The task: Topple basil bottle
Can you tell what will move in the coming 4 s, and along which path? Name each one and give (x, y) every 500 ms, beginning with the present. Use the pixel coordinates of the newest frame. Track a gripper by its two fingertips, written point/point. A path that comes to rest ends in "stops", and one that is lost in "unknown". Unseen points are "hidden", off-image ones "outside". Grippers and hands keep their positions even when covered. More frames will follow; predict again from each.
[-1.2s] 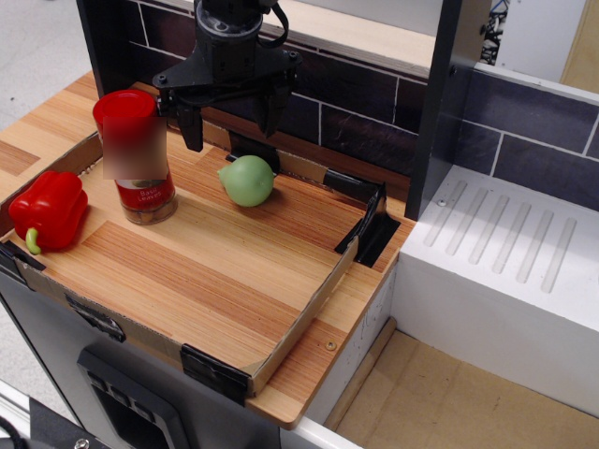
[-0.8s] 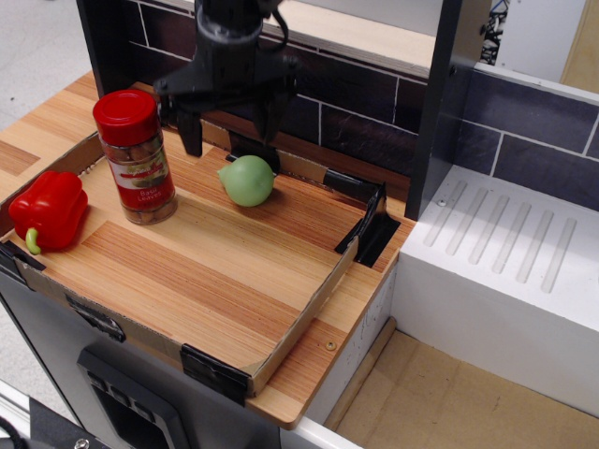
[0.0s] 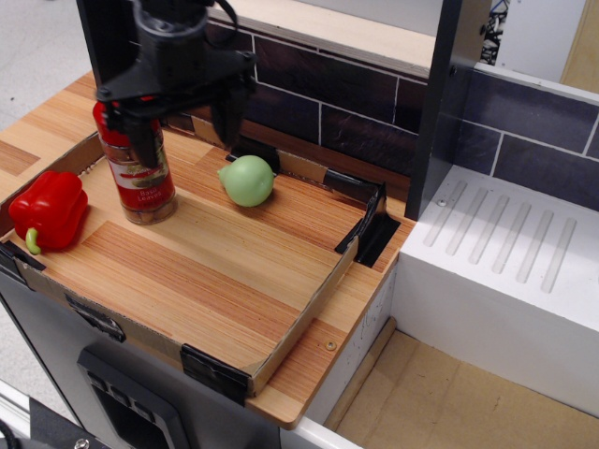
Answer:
basil bottle with red cap: (137, 157) (137, 157) (137, 157) (137, 157) (137, 156) (142, 156) (166, 168) (180, 198) (183, 220)
black robot gripper: (149, 166)/(229, 148) (125, 155)/(204, 136) (101, 144)/(179, 124) (91, 138)/(166, 118) (89, 134)/(163, 116) (92, 137)/(164, 117) (130, 186)/(201, 154) (166, 244)/(233, 212) (177, 266)/(246, 235)

